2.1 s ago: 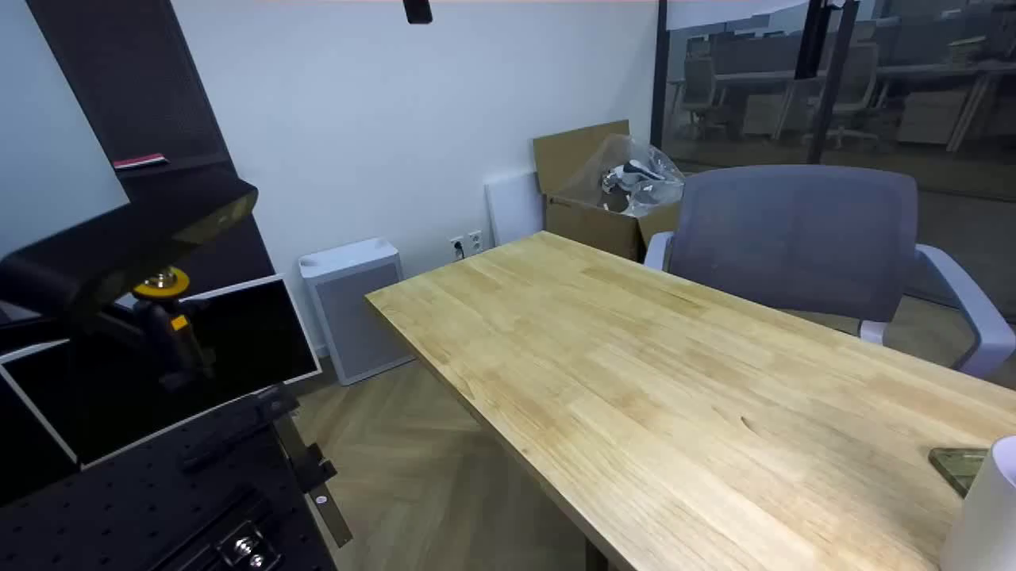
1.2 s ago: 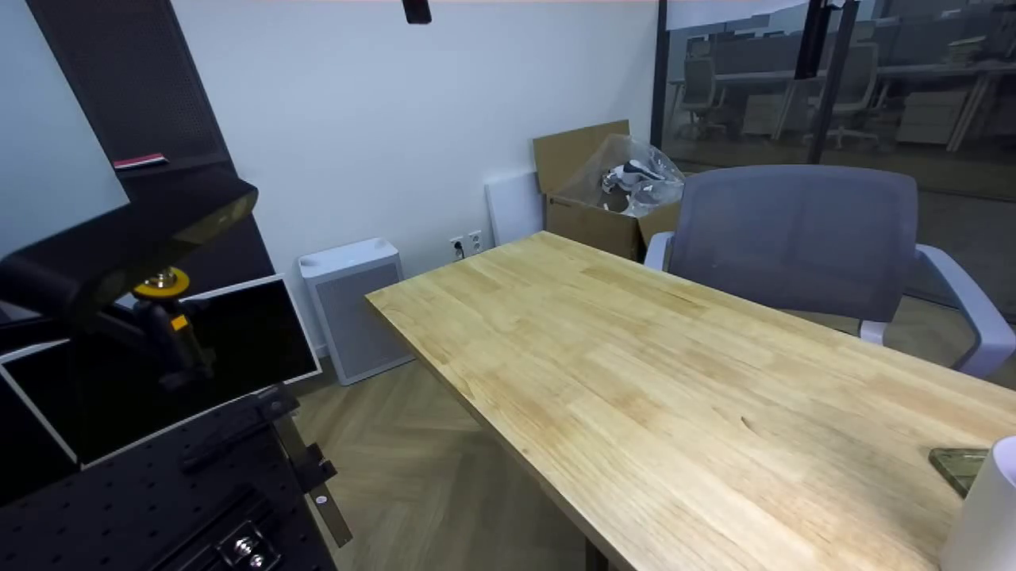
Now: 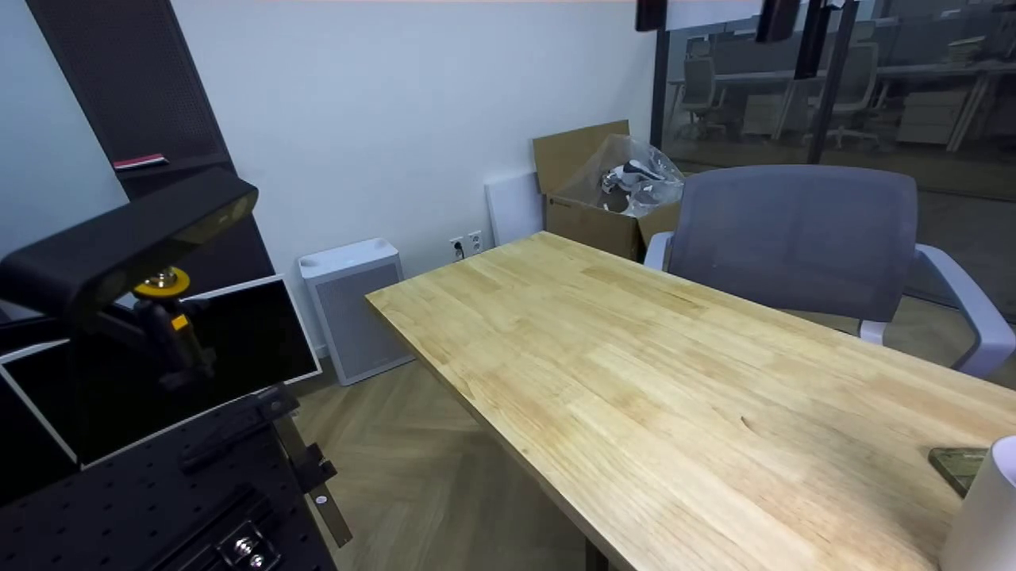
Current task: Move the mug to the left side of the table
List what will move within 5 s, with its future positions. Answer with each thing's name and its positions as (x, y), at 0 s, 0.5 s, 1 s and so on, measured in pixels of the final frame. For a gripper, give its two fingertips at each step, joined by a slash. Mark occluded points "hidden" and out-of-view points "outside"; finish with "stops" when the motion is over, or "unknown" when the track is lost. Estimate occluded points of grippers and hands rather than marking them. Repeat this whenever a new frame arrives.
gripper: (778, 36)/(662, 27) (975, 111)/(817, 85) outside/(895, 106) outside/(895, 105) outside/(971, 115) outside outside outside outside/(979, 352) outside/(947, 363) outside/(936, 373)

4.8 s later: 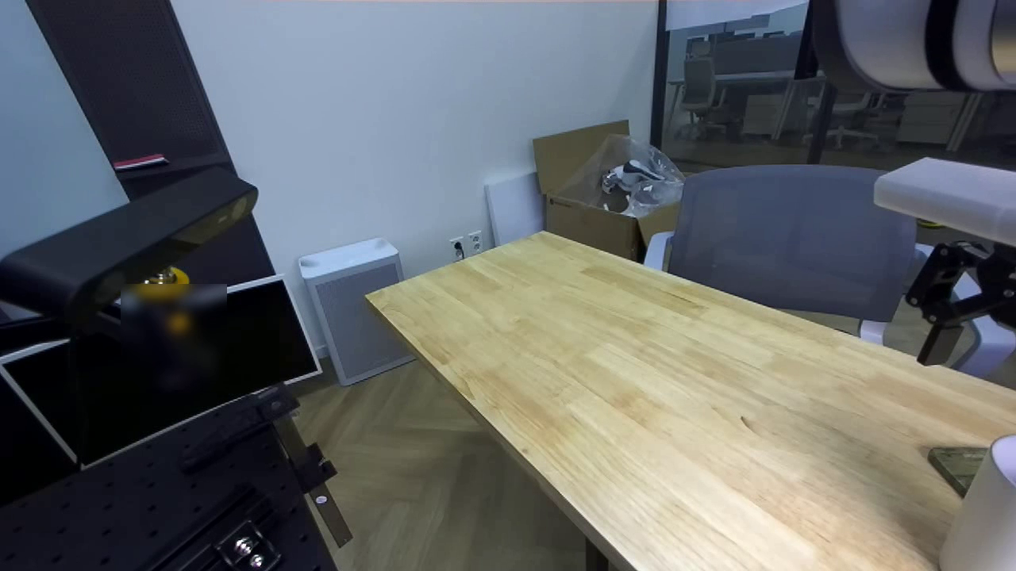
white mug with printed logo: (1010, 523) (1010, 523) (1010, 523) (1010, 523) (1010, 523) (1010, 523) hidden hidden hidden (1014, 362) (981, 317)
gripper: outside/(937, 369) outside/(939, 381) outside/(939, 400) outside/(954, 420) outside/(960, 437) outside/(974, 459) outside outside outside outside (966, 270)/(959, 266)

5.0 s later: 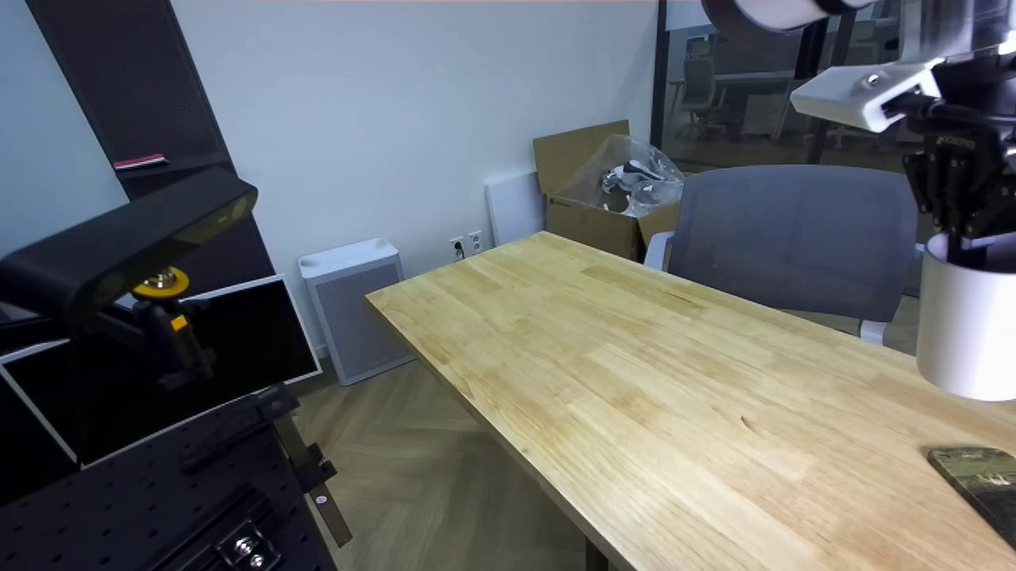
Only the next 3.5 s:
white mug with printed logo: (981, 317) (914, 306) (798, 297) (732, 312) (690, 327) (687, 335) stops
gripper: (966, 270)/(959, 266) (903, 268)/(902, 264) (797, 264)/(798, 260) (736, 277)/(739, 274) (695, 309)/(699, 306) (694, 314)/(704, 307) (691, 303)/(712, 284) (713, 231)/(727, 205)

